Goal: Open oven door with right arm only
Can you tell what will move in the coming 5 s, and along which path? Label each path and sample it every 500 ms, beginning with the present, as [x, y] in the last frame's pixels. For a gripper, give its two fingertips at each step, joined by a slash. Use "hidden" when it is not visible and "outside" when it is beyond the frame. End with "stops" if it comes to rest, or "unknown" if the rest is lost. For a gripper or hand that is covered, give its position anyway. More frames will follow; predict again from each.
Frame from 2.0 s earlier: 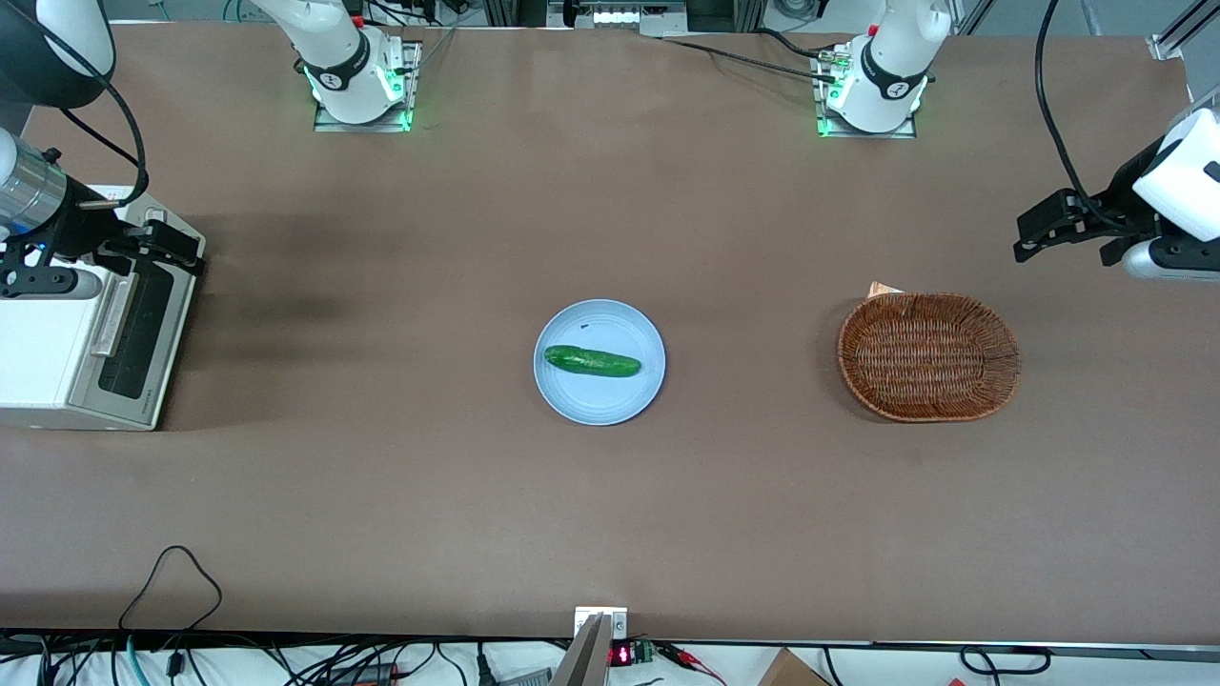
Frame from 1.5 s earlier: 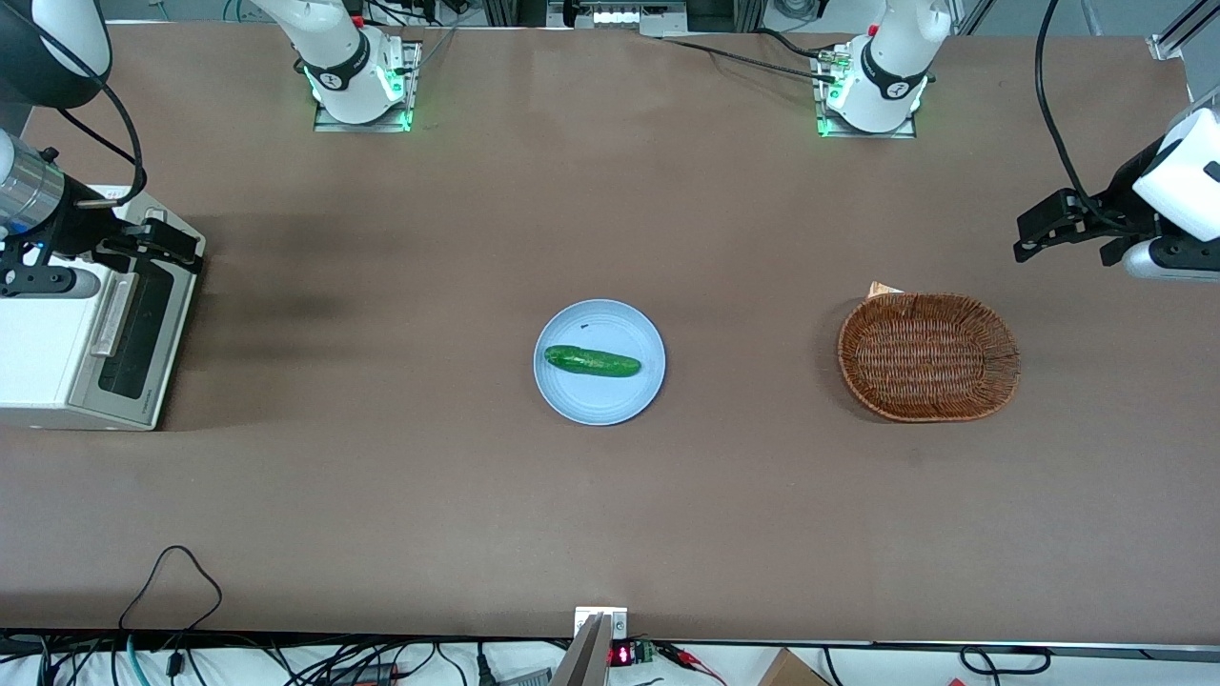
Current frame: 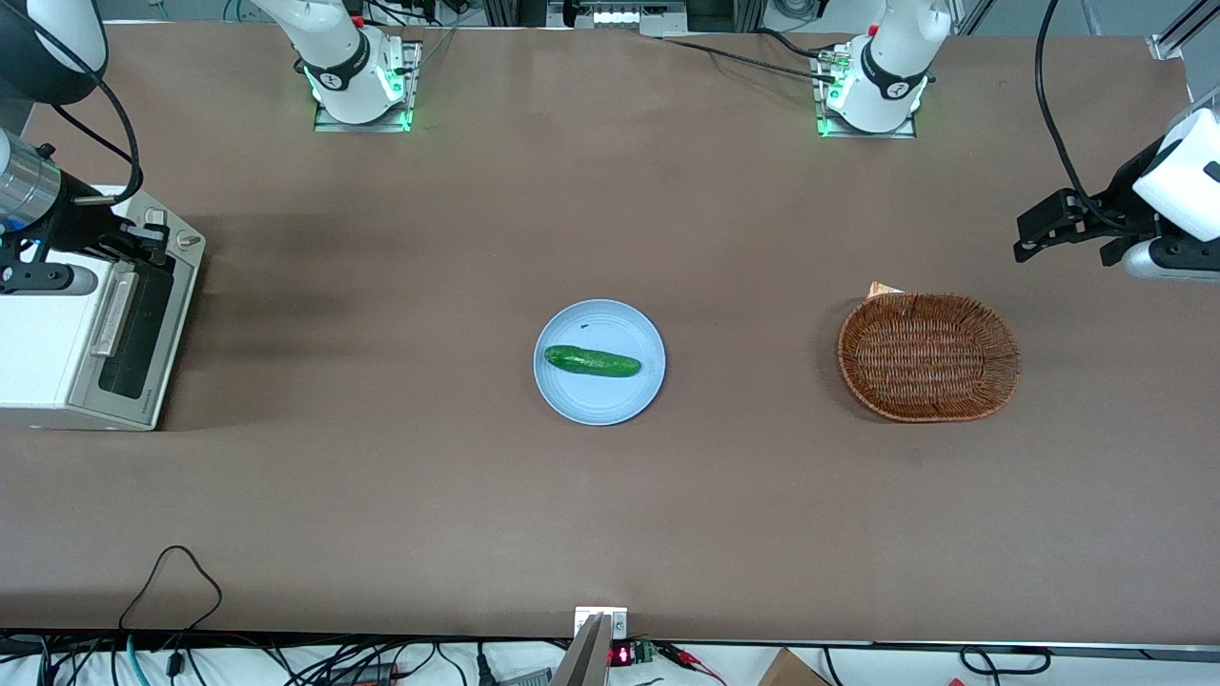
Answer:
gripper: [169, 268]/[170, 268] [146, 248]/[147, 248] [121, 257]/[122, 257] [118, 295]/[119, 295] [108, 308]/[109, 308] [111, 315]/[112, 315] [114, 316]/[115, 316] [113, 317]/[114, 317] [112, 316]/[112, 317] [113, 317]/[114, 318] [128, 321]/[128, 321]

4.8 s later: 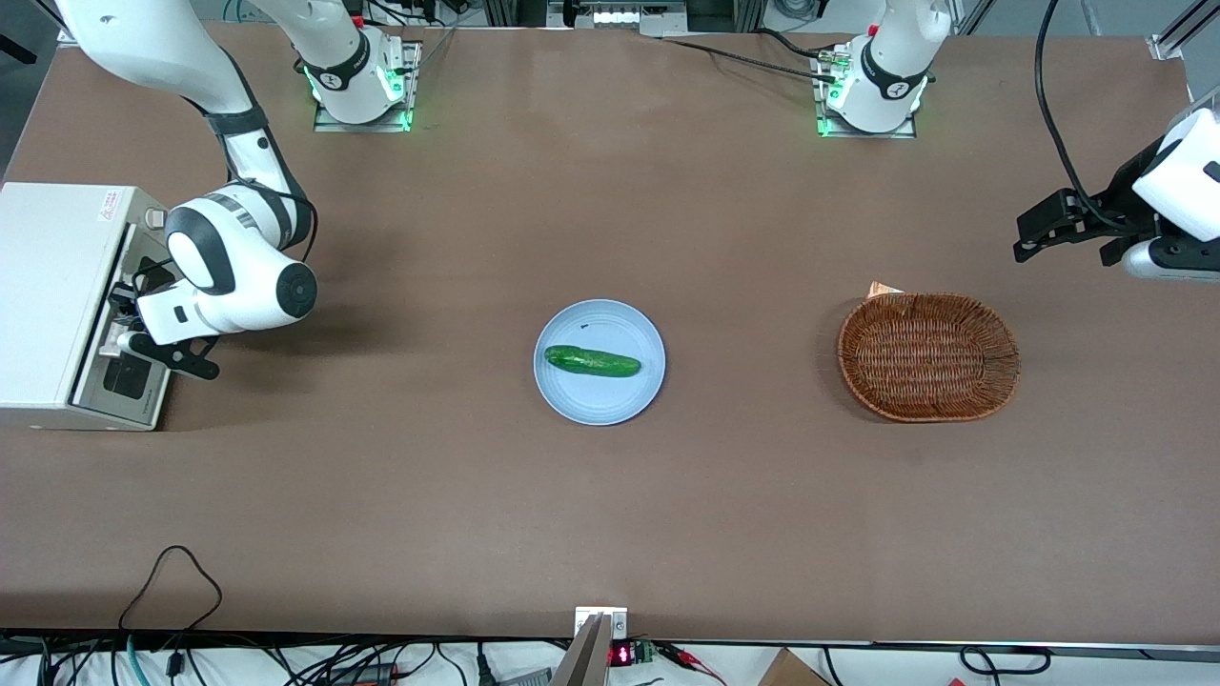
oven door with glass window: [137, 337] [153, 335] [171, 337] [188, 339] [201, 342] [207, 345] stops
gripper: [120, 319]/[120, 319] [147, 325]/[148, 325] [189, 334]/[189, 334] [226, 343]/[227, 343] [243, 349]/[244, 349] [255, 352]/[256, 353] [265, 353]/[265, 353] [270, 351]/[270, 352] [300, 352]/[304, 354] [284, 339]/[330, 356] [238, 311]/[299, 325]

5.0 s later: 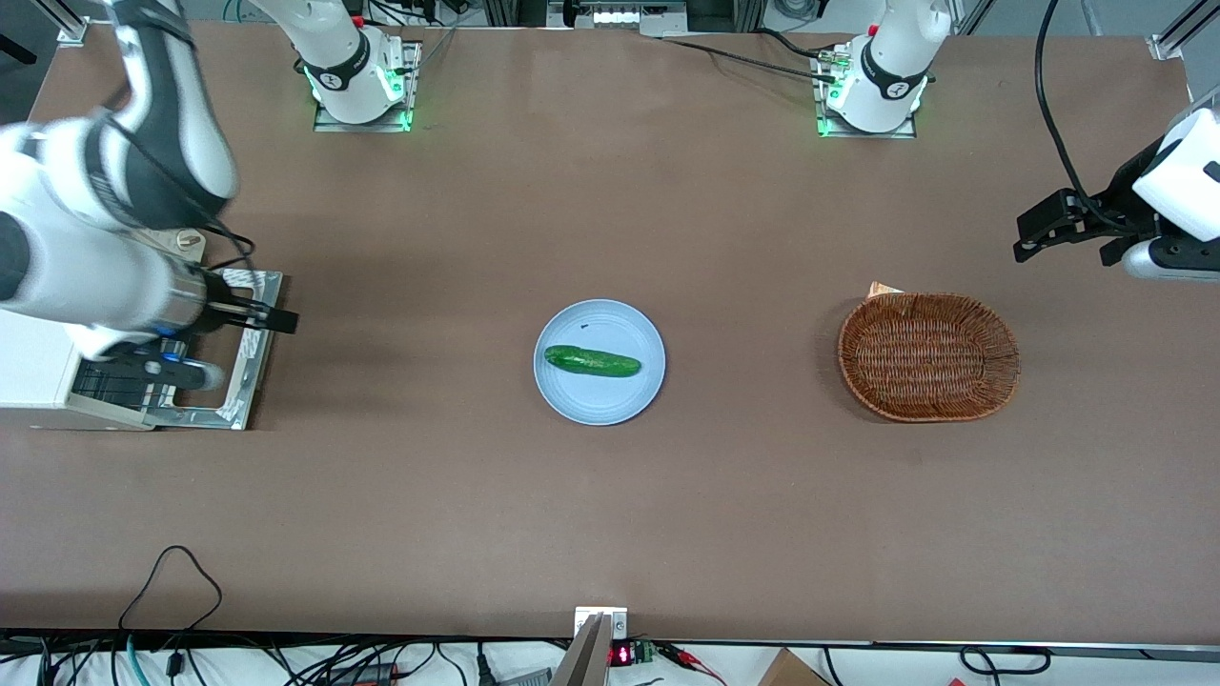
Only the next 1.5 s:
gripper: [233, 310]/[293, 324] [170, 278]/[235, 285] [152, 272]/[218, 278] [150, 269]/[215, 275]

